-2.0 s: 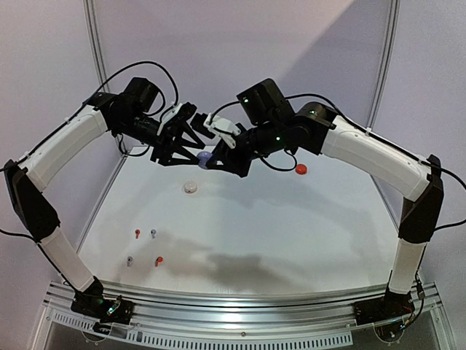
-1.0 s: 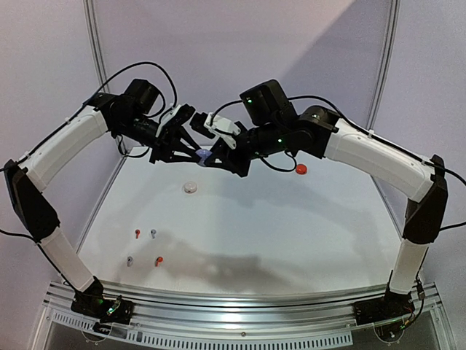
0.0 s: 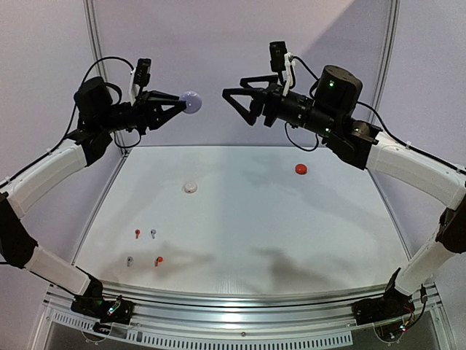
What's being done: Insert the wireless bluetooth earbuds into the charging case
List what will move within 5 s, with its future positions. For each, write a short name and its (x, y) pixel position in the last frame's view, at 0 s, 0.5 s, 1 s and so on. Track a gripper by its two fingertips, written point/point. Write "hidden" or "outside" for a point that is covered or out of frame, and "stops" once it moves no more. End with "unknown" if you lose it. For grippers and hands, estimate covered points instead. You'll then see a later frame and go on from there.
purple charging case: (190, 102) (186, 85) (186, 86) (188, 91) (198, 116) (198, 124) (196, 124) (193, 122) (193, 123) (195, 131) (195, 134)
robot's left gripper: (185, 102)/(184, 105) (181, 85)/(180, 88) (181, 85)/(180, 88) (183, 89)/(181, 96) (191, 117)/(186, 136) (194, 129)/(189, 142) (195, 129)/(192, 136) (196, 126)/(192, 135) (195, 128)/(193, 134) (196, 132)/(195, 140) (195, 138)/(194, 147)
robot's right gripper: (224, 94)/(240, 83) (198, 89)/(206, 83) (192, 85)/(195, 82) (192, 90)/(194, 88) (202, 110)/(205, 106) (202, 124)/(204, 119) (199, 123)/(202, 118) (197, 119)/(200, 114) (195, 121)/(200, 112) stops

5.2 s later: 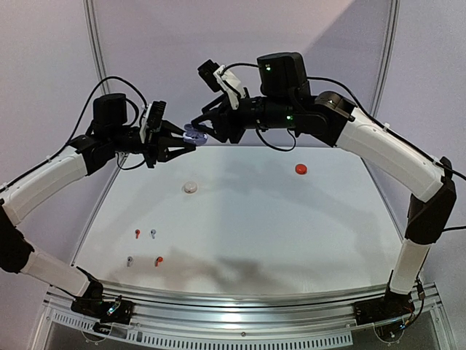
purple charging case: (195, 135) (190, 126) (186, 118) (184, 114) (184, 113) (184, 115) (186, 119) (211, 110) (220, 114) (219, 120) (212, 127)
robot's left gripper: (196, 140)/(195, 147) (193, 138)/(192, 144) (188, 124)/(186, 130) (187, 121)/(185, 126) (187, 120)/(186, 125) (187, 121)/(186, 126) (190, 119)/(186, 135) (175, 148)/(179, 160) (151, 191)/(162, 192) (147, 200)/(158, 199) (145, 211)/(151, 218)
robot's right gripper: (195, 122)/(205, 111) (203, 117)/(215, 105) (201, 124)/(207, 116) (194, 124)/(198, 117) (188, 123)/(191, 119) (188, 124)/(190, 120) (190, 130)/(193, 126) (216, 118)/(219, 116) (226, 119)/(230, 117) (221, 129)/(225, 126) (212, 134)/(216, 132)

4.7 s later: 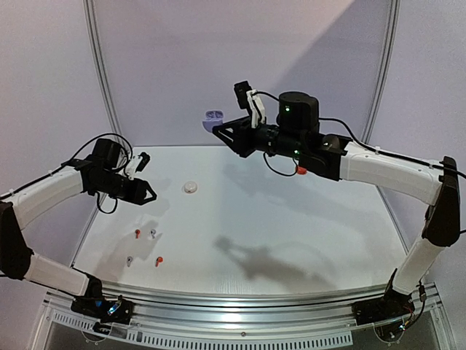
purple charging case: (213, 122) (212, 131) (213, 142) (214, 143) (216, 144) (223, 149) (243, 154) (264, 149) (260, 150) (253, 151) (254, 152)
purple earbud: (153, 233) (153, 233) (153, 233) (153, 233) (157, 235) (172, 239) (211, 243) (232, 245) stops
robot's left gripper: (146, 195)/(156, 197) (139, 231)/(142, 241) (139, 223)/(142, 232) (146, 226)/(146, 232) (152, 231)/(152, 235) (167, 235)/(166, 239) (205, 240)/(205, 244) (229, 239)/(228, 246) (160, 205)/(159, 220) (121, 255)/(119, 267) (127, 255)/(126, 261)
robot's right gripper: (215, 130)/(219, 128) (213, 137)/(216, 135) (218, 156)/(221, 154) (216, 151)/(220, 149) (217, 153)/(221, 151) (224, 156)/(228, 154) (244, 164)/(247, 162) (265, 158)/(269, 156) (262, 160)/(266, 158) (255, 160)/(259, 157) (256, 161)/(260, 158)

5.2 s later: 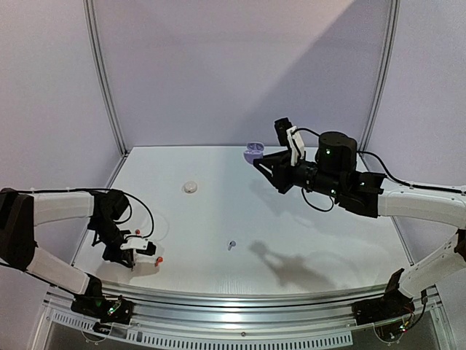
purple charging case: (254, 153) (254, 154) (254, 155) (254, 156) (254, 157) (254, 156) (255, 156) (257, 155) (266, 155) (269, 154) (259, 150)
purple earbud: (133, 266) (133, 268) (133, 268) (133, 268) (134, 269) (138, 267) (155, 265) (175, 262) (198, 257) (213, 254) (213, 254)
red earbud: (159, 261) (159, 261) (159, 261) (159, 261) (159, 261) (159, 261) (166, 262) (178, 263) (202, 259) (218, 256) (218, 256)
robot's left gripper: (132, 262)/(131, 267) (133, 265)/(130, 274) (136, 265)/(133, 273) (135, 261)/(131, 270) (135, 266)/(131, 273) (137, 264)/(134, 270) (152, 257)/(150, 262) (178, 258)/(174, 263) (214, 249)/(209, 254) (214, 242)/(205, 253) (155, 210)/(151, 222)
robot's right gripper: (256, 162)/(260, 159) (256, 162)/(260, 160) (256, 164)/(260, 161) (256, 165)/(260, 163) (256, 165)/(260, 163) (256, 165)/(260, 163) (256, 164)/(260, 162) (259, 164)/(263, 162) (271, 165)/(276, 163) (273, 164)/(277, 162) (260, 158)/(264, 155)

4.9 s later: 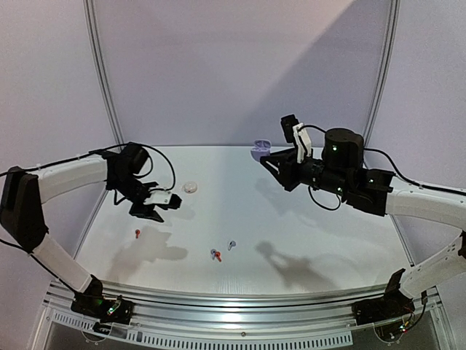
purple charging case: (261, 151) (250, 148) (251, 149) (254, 149) (255, 154) (258, 151) (252, 140) (209, 118) (179, 120) (173, 122) (170, 120)
red earbud: (137, 233) (137, 233) (138, 233) (144, 235) (174, 243) (199, 247) (213, 248) stops
robot's left gripper: (166, 210)/(162, 222) (130, 225)/(128, 234) (135, 233)/(134, 239) (143, 236)/(143, 237) (173, 247)/(172, 248) (209, 245)/(209, 248) (201, 219)/(199, 234) (181, 166)/(180, 184) (173, 134)/(171, 150) (170, 127)/(167, 141) (171, 126)/(168, 137)
robot's right gripper: (262, 159)/(266, 157) (252, 157)/(256, 155) (253, 158)/(257, 155) (256, 157)/(260, 154) (258, 163)/(262, 161) (270, 165)/(274, 162) (260, 152)/(263, 149) (210, 124)/(213, 121) (185, 131)/(187, 127) (178, 133)/(180, 129) (175, 134)/(177, 130)

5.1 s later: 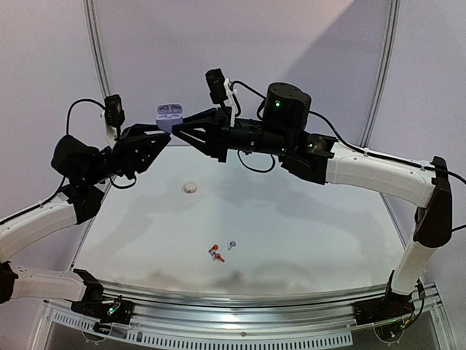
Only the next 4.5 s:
purple charging case: (170, 118) (169, 118) (170, 121) (169, 122) (164, 119) (160, 148) (158, 162) stops
robot's left gripper: (170, 128)/(168, 136) (171, 128)/(168, 136) (171, 128)/(169, 136) (171, 129)/(170, 134) (166, 126)/(166, 131) (161, 154)/(164, 158) (159, 173)/(162, 177) stops
robot's right gripper: (174, 130)/(176, 126) (174, 130)/(176, 126) (174, 133)/(176, 128) (174, 134)/(176, 129) (177, 144)/(187, 133) (227, 160)/(245, 163) (229, 218)/(246, 219) (230, 242)/(244, 242) (234, 247)/(246, 246) (236, 249)/(245, 248)

